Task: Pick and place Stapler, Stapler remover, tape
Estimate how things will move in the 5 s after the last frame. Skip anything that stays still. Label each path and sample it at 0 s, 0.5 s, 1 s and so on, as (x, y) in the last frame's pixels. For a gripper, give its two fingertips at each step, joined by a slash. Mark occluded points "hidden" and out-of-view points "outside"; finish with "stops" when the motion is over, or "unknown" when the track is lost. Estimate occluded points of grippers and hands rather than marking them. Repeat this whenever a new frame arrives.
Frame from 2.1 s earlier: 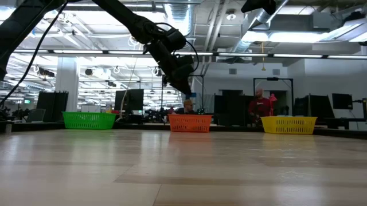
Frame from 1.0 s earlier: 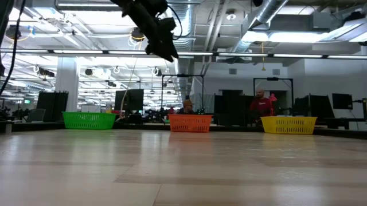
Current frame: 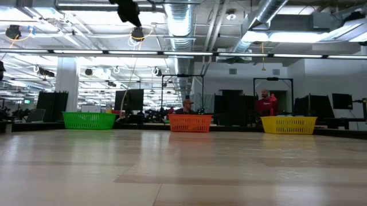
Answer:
robot's left gripper: (140, 27)/(136, 17) (122, 1)/outside outside outside outside outside outside outside outside outside outside

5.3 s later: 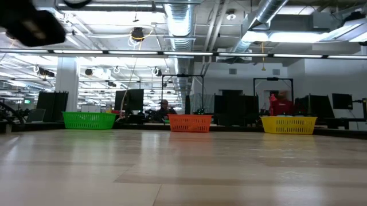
small brown staple remover: hidden hidden (117, 72) (105, 76) (96, 86) hidden hidden hidden hidden hidden hidden
robot's left gripper: outside (106, 61)/(105, 59) (128, 72)/(129, 72) (110, 77)/(111, 77) (97, 88)/(98, 88) (100, 89)/(102, 89) (99, 87)/(105, 88) (117, 74)/(122, 72) (135, 54)/(136, 53) (152, 18)/(152, 18) (152, 9)/(152, 9)

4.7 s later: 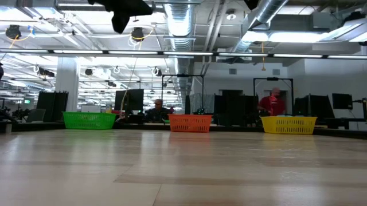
robot's left gripper: (152, 13)/(152, 12) (152, 7)/(152, 7) (167, 15)/(167, 15) (134, 25)/(134, 25) (98, 38)/(98, 38) (88, 33)/(88, 33) (85, 44)/(85, 44) (87, 49)/(86, 49) (87, 61)/(87, 61) stops

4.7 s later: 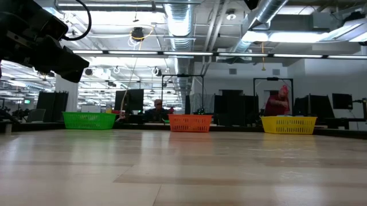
robot's left gripper: (87, 64)/(87, 64) (88, 64)/(87, 63) (88, 62)/(88, 62) (88, 61)/(88, 61) (89, 60)/(88, 60) (89, 59)/(89, 59) (89, 58)/(89, 58) (89, 58)/(89, 57) (90, 56)/(89, 56) (90, 55)/(89, 55) (90, 54)/(90, 53)
robot's right gripper: outside outside outside outside outside outside (283, 11)/(283, 11) (287, 29)/(287, 29) (292, 44)/(292, 44) (293, 49)/(293, 49) (293, 49)/(293, 49)

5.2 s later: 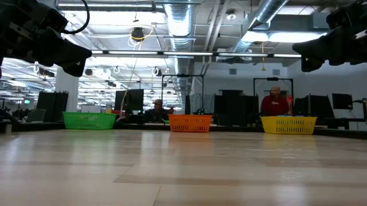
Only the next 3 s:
robot's left gripper: (90, 53)/(90, 53) (90, 50)/(90, 50) (86, 31)/(86, 31) stops

